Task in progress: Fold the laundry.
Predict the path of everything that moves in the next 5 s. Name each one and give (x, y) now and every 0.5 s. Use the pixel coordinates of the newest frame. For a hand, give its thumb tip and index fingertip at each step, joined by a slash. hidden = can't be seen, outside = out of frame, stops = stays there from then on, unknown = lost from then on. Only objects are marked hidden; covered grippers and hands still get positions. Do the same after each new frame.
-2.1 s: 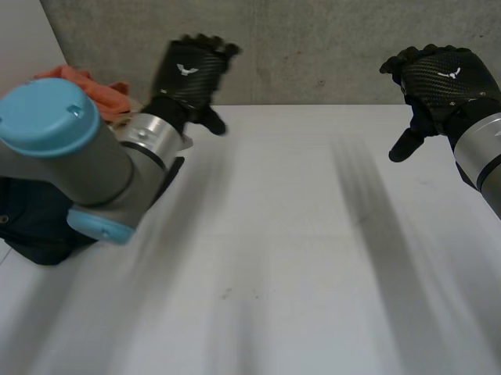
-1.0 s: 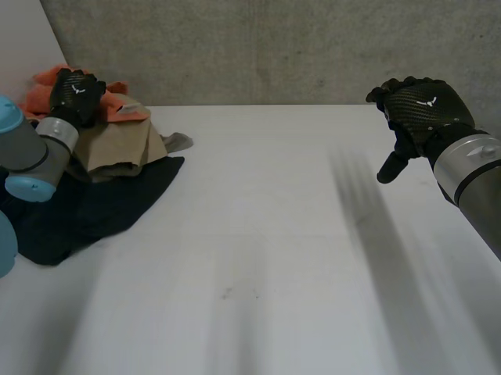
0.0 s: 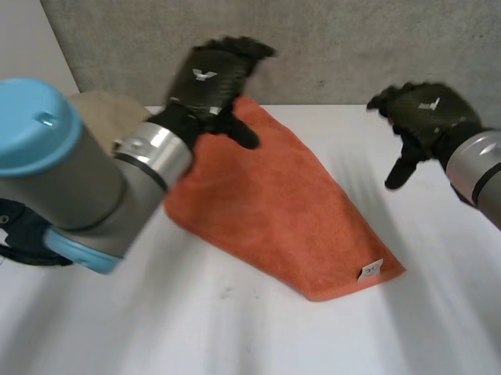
orange towel: (270, 202) (266, 198) (261, 192) (260, 185) (266, 204) (266, 218) (267, 221) (285, 218) (307, 215) (328, 212) (333, 211)
left robot hand: (254, 144)/(272, 52) (205, 180)/(227, 111) (166, 202)/(188, 155) (172, 178)/(184, 149) (189, 198)/(203, 169) (182, 195)/(197, 153) (179, 195)/(196, 149) (183, 191)/(199, 149) (187, 185)/(203, 150) (192, 179)/(207, 151) (194, 169)/(212, 143)
right robot hand: (390, 185)/(369, 106) (342, 232)/(328, 184) (307, 252)/(299, 229) (324, 172)/(316, 150) (332, 151)/(326, 127) (309, 281)/(281, 216) (340, 294)/(311, 244) (366, 282)/(340, 233) (388, 271)/(364, 215) (410, 261)/(388, 197) (408, 276)/(384, 210)

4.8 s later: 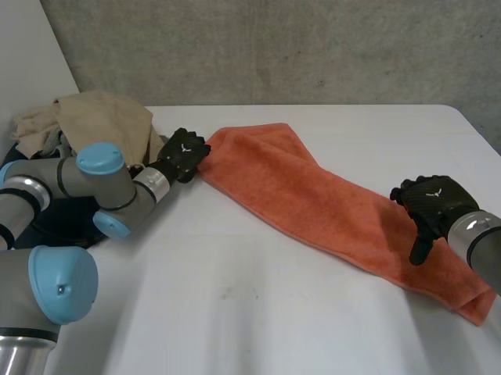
orange towel: (333, 211) (333, 211) (330, 209) (343, 213) (327, 236) (308, 240) (299, 224) (321, 238) (309, 238) (325, 229) (323, 198)
left robot hand: (193, 174)/(208, 152) (196, 160)/(217, 131) (194, 177)/(215, 142) (218, 210)/(238, 168) (239, 213)/(253, 167) (232, 205)/(242, 156) (206, 204)/(217, 152) (206, 220)/(220, 166) (235, 209)/(247, 191) (220, 208)/(235, 150) (240, 205)/(244, 171)
right robot hand: (415, 262)/(393, 197) (398, 298)/(370, 229) (407, 262)/(396, 236) (390, 159)/(389, 143) (370, 192)/(353, 145) (349, 249)/(324, 191) (329, 260)/(311, 224) (317, 230)/(307, 202) (308, 203)/(305, 168) (365, 184)/(360, 154) (340, 128)/(344, 94)

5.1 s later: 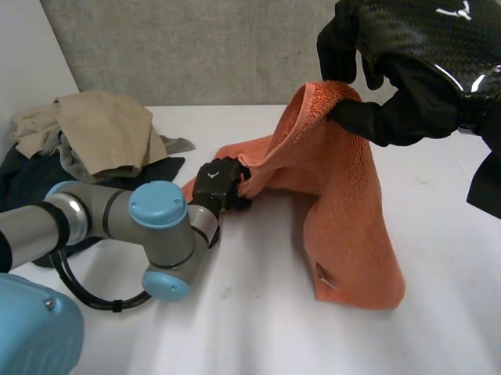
orange towel: (321, 191) (286, 227) (286, 217) (286, 207) (286, 202) (277, 199) (272, 203) (271, 203) (270, 202) (269, 189) (289, 160)
left robot hand: (246, 205)/(247, 178) (166, 155)/(173, 133) (188, 184)/(199, 158) (210, 213)/(224, 184) (202, 194)/(216, 163) (168, 174)/(179, 145) (164, 175)/(175, 145) (160, 173)/(171, 145) (160, 174)/(170, 146) (159, 167)/(170, 141) (161, 119)/(170, 93)
right robot hand: (330, 115)/(337, 80) (378, 185)/(370, 155) (382, 205)/(368, 177) (387, 226)/(365, 200) (386, 259)/(368, 205) (364, 258)/(355, 205) (341, 265)/(328, 217) (379, 256)/(362, 220) (374, 253)/(359, 222) (382, 204)/(372, 184) (432, 139)/(418, 113)

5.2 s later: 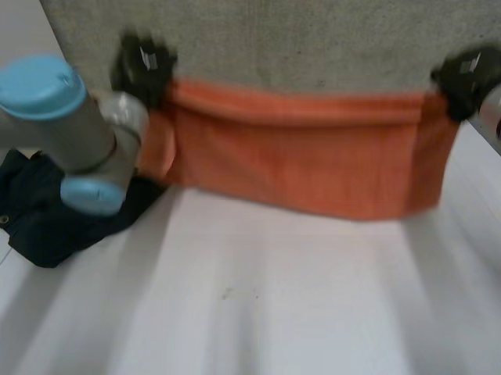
orange towel: (297, 148) (285, 126) (276, 196) (286, 202) (299, 214) (310, 179) (315, 47) (325, 182) (336, 222) (337, 205) (333, 203)
left robot hand: (162, 100)/(171, 74) (157, 126)/(168, 111) (166, 236)/(176, 211) (138, 244)/(151, 214) (129, 242)/(146, 211) (154, 155)/(165, 133) (132, 61)/(141, 39) (156, 229)/(174, 205) (201, 223)/(215, 200) (217, 155)/(228, 123) (204, 163)/(220, 113)
right robot hand: (452, 113)/(437, 84) (464, 122)/(456, 107) (446, 227)/(438, 207) (472, 238)/(460, 218) (494, 246)/(476, 225) (484, 216)/(463, 192) outside outside (493, 194)/(475, 170) (487, 183)/(471, 142) (481, 196)/(472, 150)

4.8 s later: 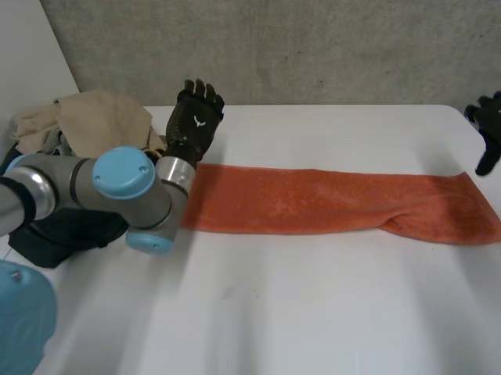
orange towel: (333, 203) (333, 202) (364, 212) (316, 205) (311, 211) (312, 210) (297, 211) (282, 213) (273, 214) (272, 210) (335, 180)
left robot hand: (208, 145)/(221, 101) (197, 190)/(218, 130) (174, 166)/(187, 105) (176, 164)/(192, 101) (228, 168)/(248, 93) (225, 184)/(243, 108) (229, 192)/(247, 119) (234, 200)/(251, 130) (237, 207)/(263, 137) (238, 210)/(276, 136) (235, 204)/(272, 130)
right robot hand: (480, 172)/(467, 114) (484, 231)/(480, 203) outside (285, 188)/(267, 158) (354, 205)/(332, 147) (392, 202)/(375, 168) (364, 206)/(349, 163) (337, 210)/(322, 158) (316, 230)/(304, 172) (304, 239)/(300, 190) (355, 188)/(361, 153)

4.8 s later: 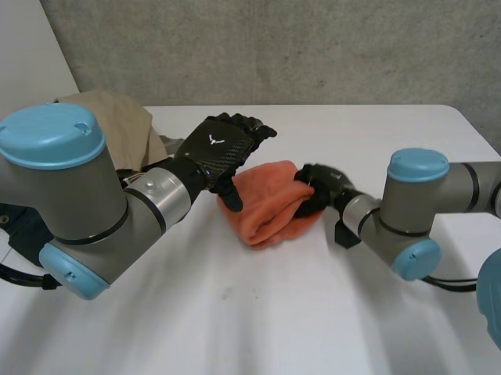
orange towel: (271, 204) (431, 144) (465, 156) (467, 160) stops
khaki shorts: (94, 133) (94, 133) (94, 133) (94, 133) (94, 133) (94, 133) (95, 132) (171, 136) (234, 182) (262, 211) (262, 211)
gray garment: (110, 155) (110, 155) (110, 155) (110, 155) (110, 155) (110, 155) (110, 155) hidden hidden (153, 162) (153, 162)
left robot hand: (237, 208)/(275, 134) (232, 198)/(268, 123) (229, 202)/(264, 129) (226, 198)/(260, 123) (120, 114)/(117, 32) (83, 152)/(81, 94) (101, 143)/(105, 106) (219, 145)/(232, 102) (212, 161)/(224, 101) (178, 232)/(188, 172) (191, 239)/(201, 205)
right robot hand: (296, 214)/(297, 178) (444, 148)/(456, 116) (483, 159)/(498, 139) outside (478, 102)/(476, 22) (378, 228)/(347, 160) (355, 262)/(319, 198) (390, 228)/(365, 161) (396, 218)/(368, 151) (353, 262)/(314, 204) (344, 262)/(333, 244)

